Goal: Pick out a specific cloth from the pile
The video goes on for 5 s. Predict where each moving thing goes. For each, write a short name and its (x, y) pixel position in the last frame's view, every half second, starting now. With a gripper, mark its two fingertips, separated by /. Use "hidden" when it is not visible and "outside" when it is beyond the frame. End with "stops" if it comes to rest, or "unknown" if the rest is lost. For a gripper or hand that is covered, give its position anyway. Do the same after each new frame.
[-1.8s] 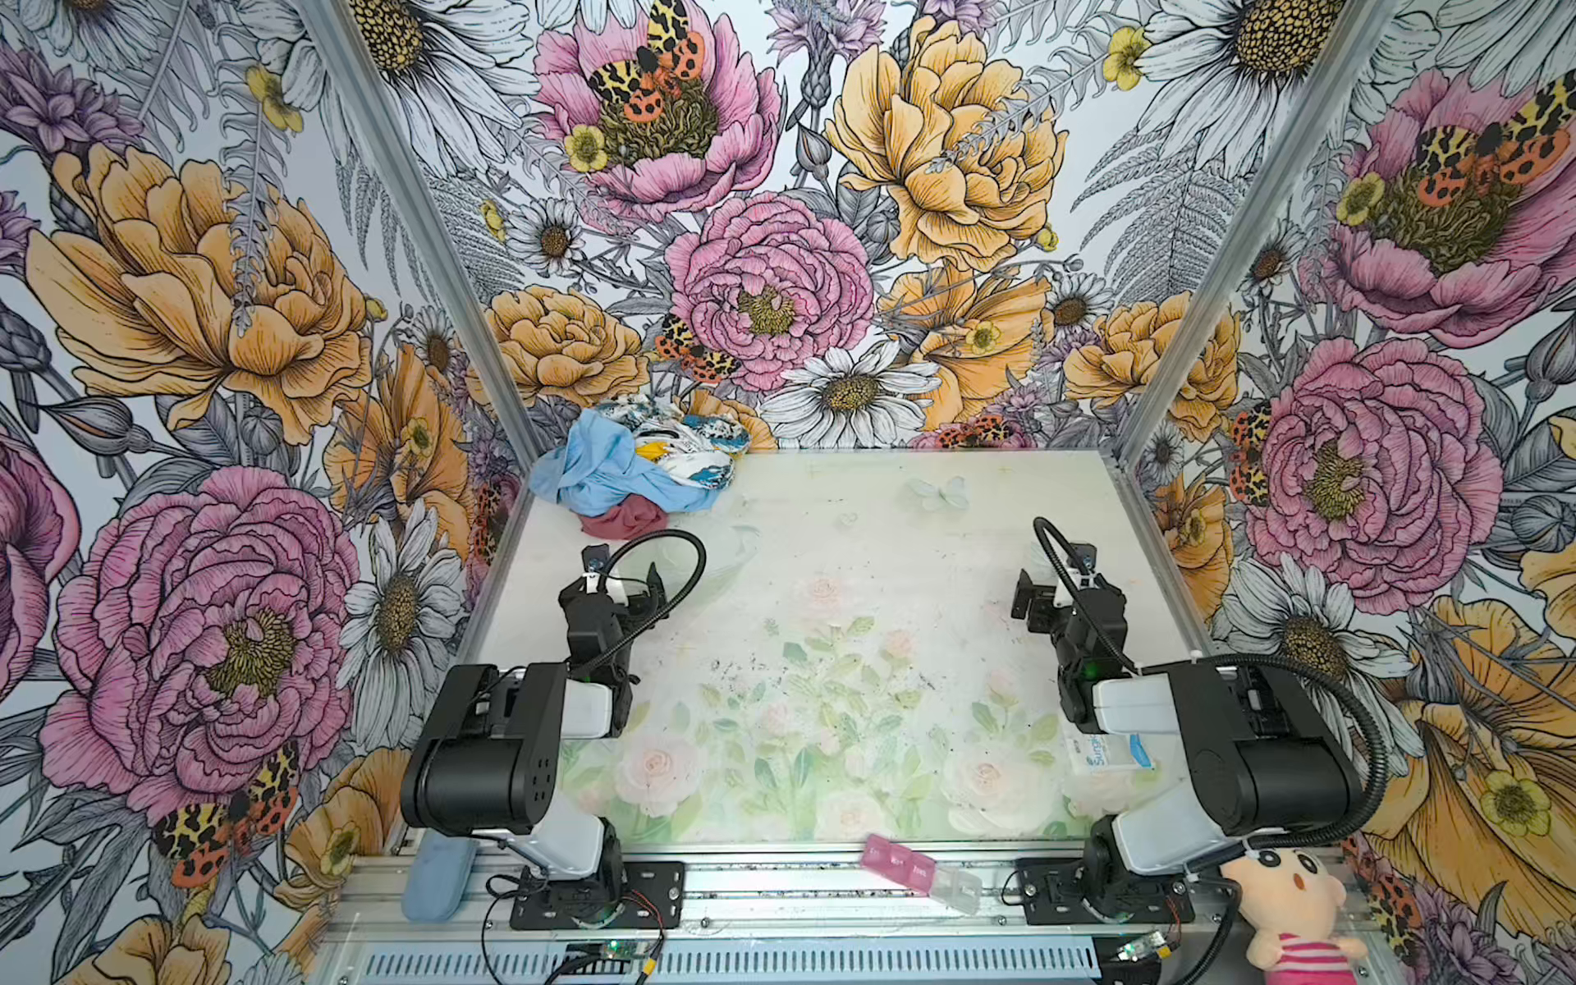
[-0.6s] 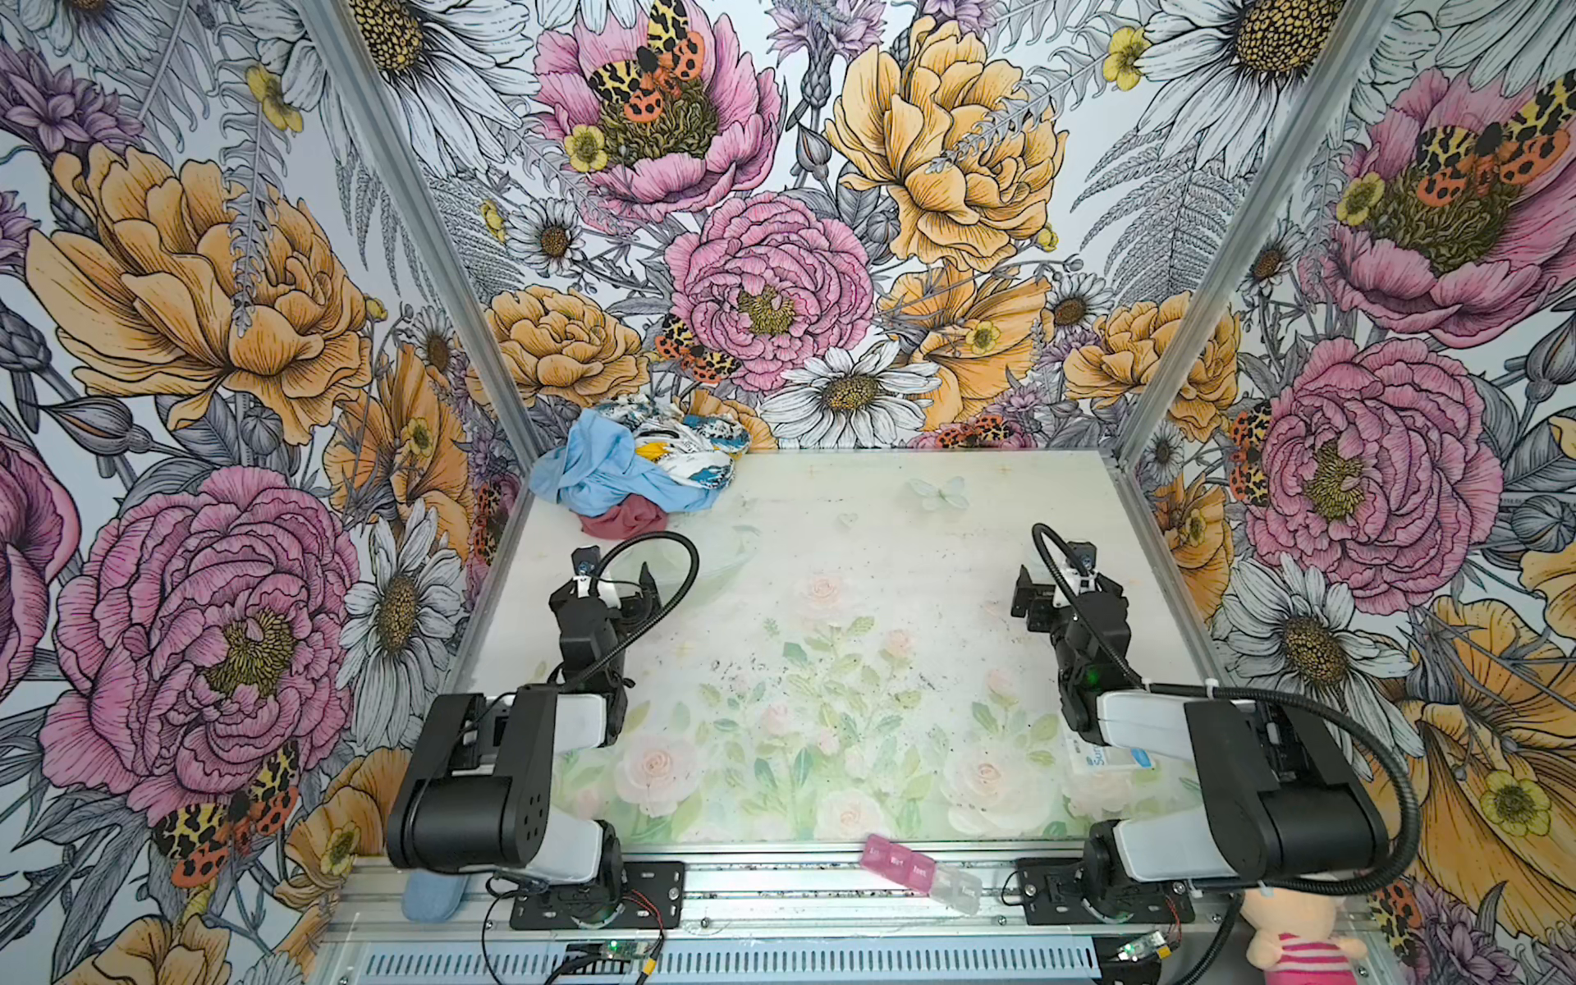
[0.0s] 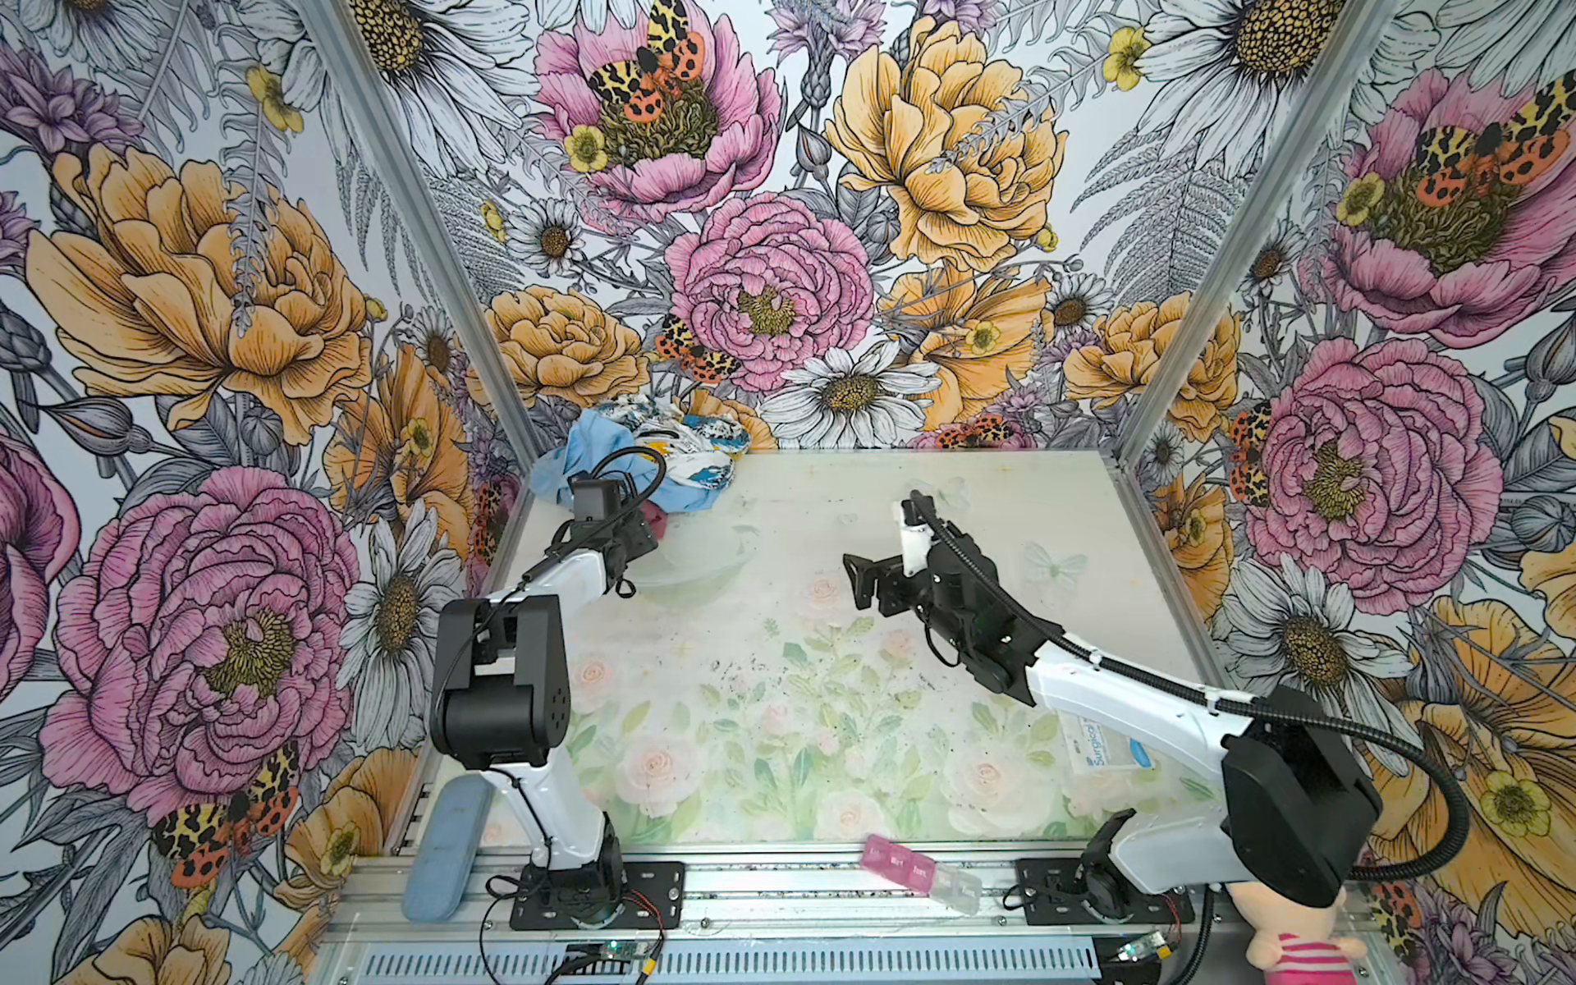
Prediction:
dark red cloth: (626, 515) (626, 515) (626, 515) (628, 520) (634, 493) (752, 417) (946, 556) (980, 593) (980, 593) (979, 593) (1012, 556)
robot's left gripper: (602, 545)/(641, 527) (610, 524)/(640, 510) (611, 523)/(638, 511) (624, 517)/(626, 516) (602, 436)/(604, 435) (753, 279)/(756, 279) (964, 449)/(978, 456) (832, 488)/(884, 522) (810, 568)/(851, 615) (810, 556)/(852, 604) (807, 552)/(849, 601)
robot's right gripper: (847, 557)/(905, 542) (794, 584)/(847, 561) (796, 585)/(849, 562) (797, 586)/(851, 563) (802, 586)/(857, 564) (929, 545)/(994, 546) (995, 562)/(1065, 571) (1003, 582)/(1066, 599) (1019, 645)/(1050, 658) (1016, 641)/(1033, 649) (1039, 512)/(1041, 513)

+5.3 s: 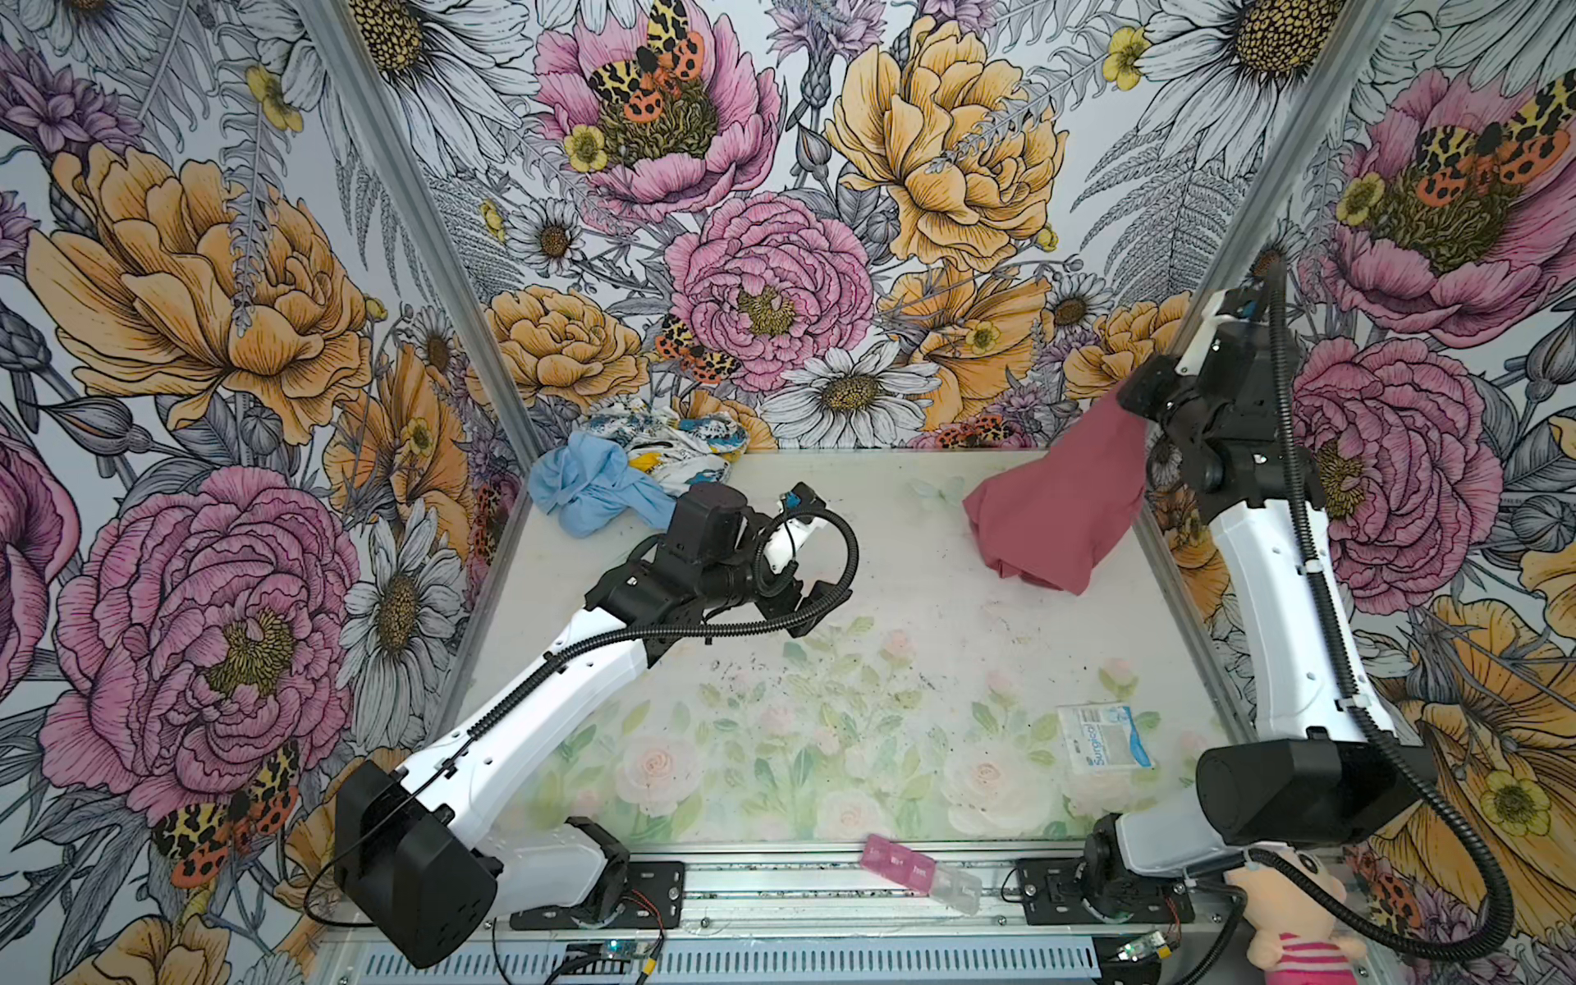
dark red cloth: (1064, 500) (1125, 463) (1037, 473) (1031, 488) (1055, 513) (1039, 522) stops
robot's right gripper: (1147, 365)/(1149, 366) (1163, 304)/(1165, 305) (1059, 320)/(1061, 321) (1116, 375)/(1118, 376) (1125, 411)/(1127, 411) (1026, 450)/(1028, 451) (996, 491)/(998, 492) (983, 491)/(1020, 499) (1036, 523)/(1085, 516) (1023, 540)/(1074, 520) (1017, 546)/(1055, 530)

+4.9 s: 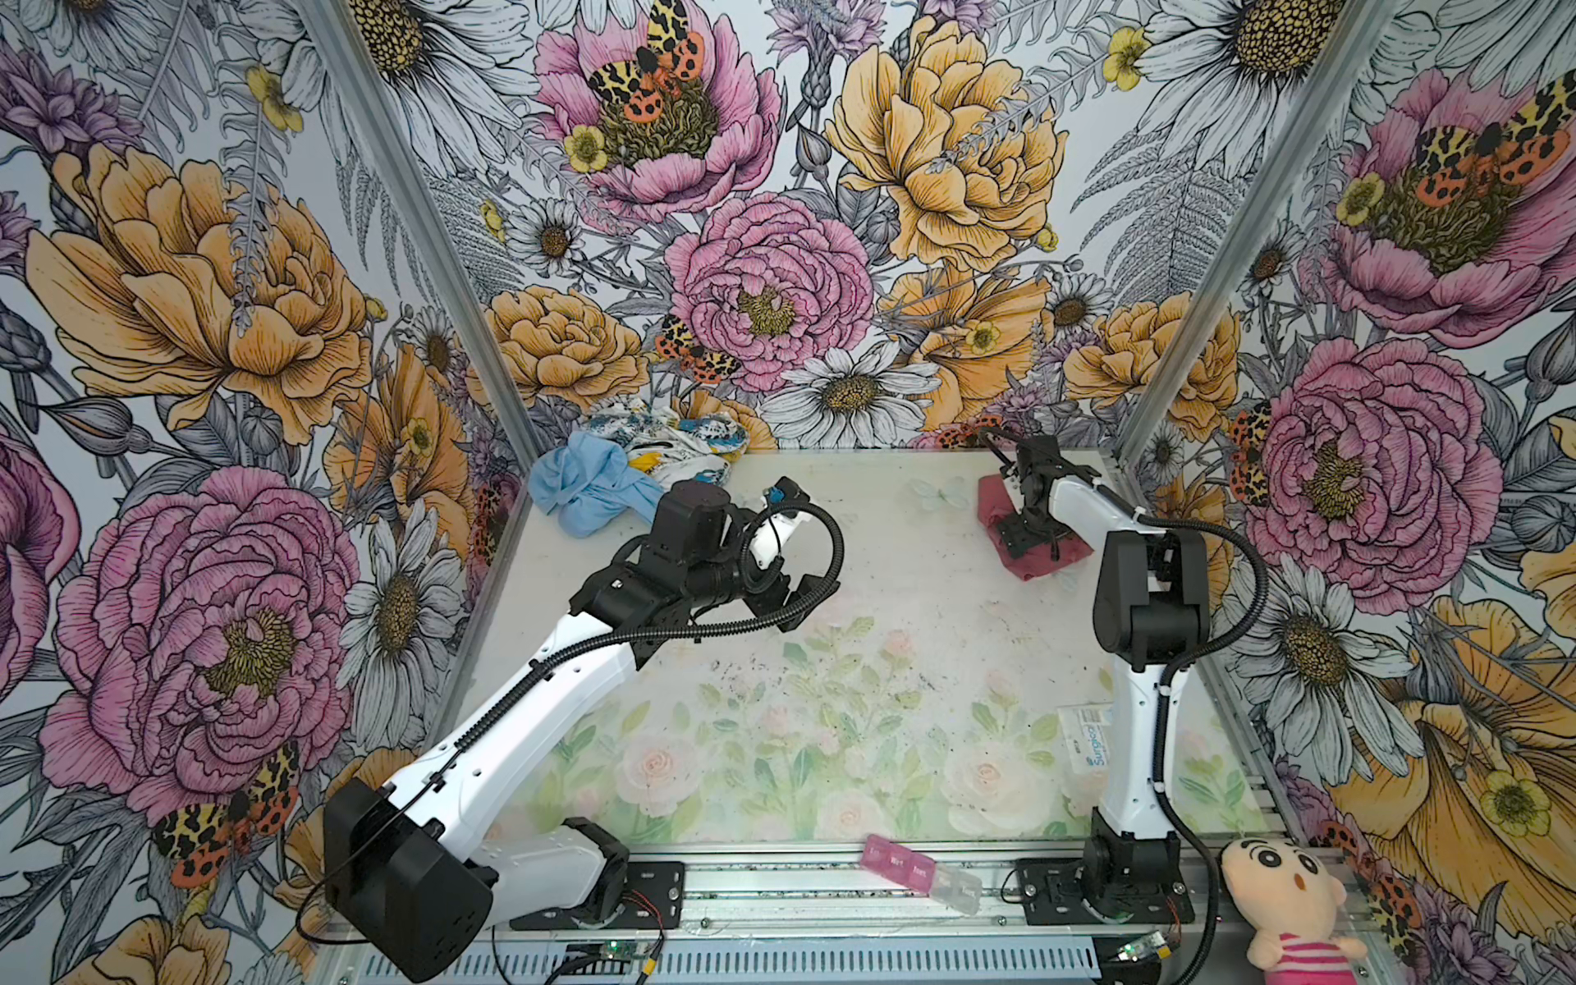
dark red cloth: (1029, 525) (1020, 520) (1034, 490) (1064, 463) (1064, 505) (1010, 502) (1039, 513) (1049, 519) stops
robot's right gripper: (1017, 547)/(1060, 528) (1021, 535)/(1024, 534) (1036, 494)/(1040, 496) (1071, 455)/(1074, 458) (1068, 489)/(1071, 492) (1007, 490)/(1010, 494) (1045, 501)/(1047, 505) (1045, 520)/(1048, 524) (1052, 512)/(1068, 531) (1063, 499)/(1080, 519) (1063, 427)/(1078, 445)

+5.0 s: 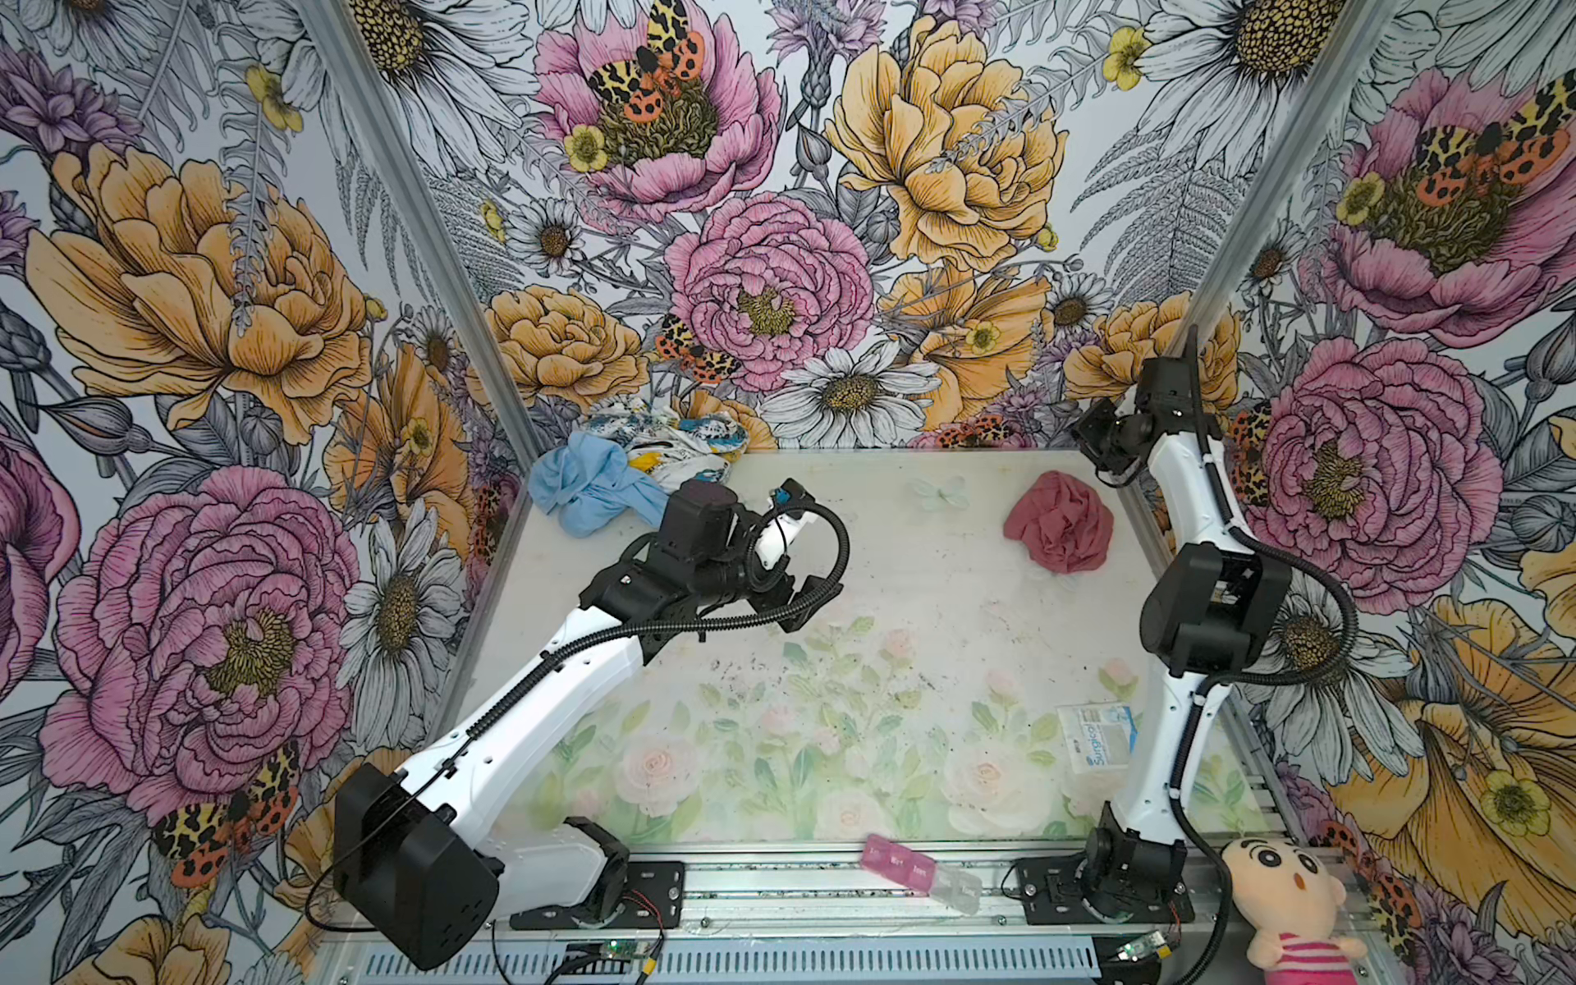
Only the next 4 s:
robot's left gripper: (795, 541)/(840, 590) (795, 541)/(839, 590) (793, 539)/(838, 587) (726, 501)/(785, 540) (570, 573)/(645, 557) (565, 601)/(630, 582) (571, 584)/(637, 569) (581, 578)/(645, 566) unknown
robot's right gripper: (1066, 430)/(1081, 448) (1035, 485)/(1049, 501) (1034, 463)/(1060, 491) (1079, 413)/(1111, 444) (1102, 554)/(1160, 586) (1071, 595)/(1135, 617) (1039, 579)/(1101, 591) (1028, 569)/(1089, 576) unknown

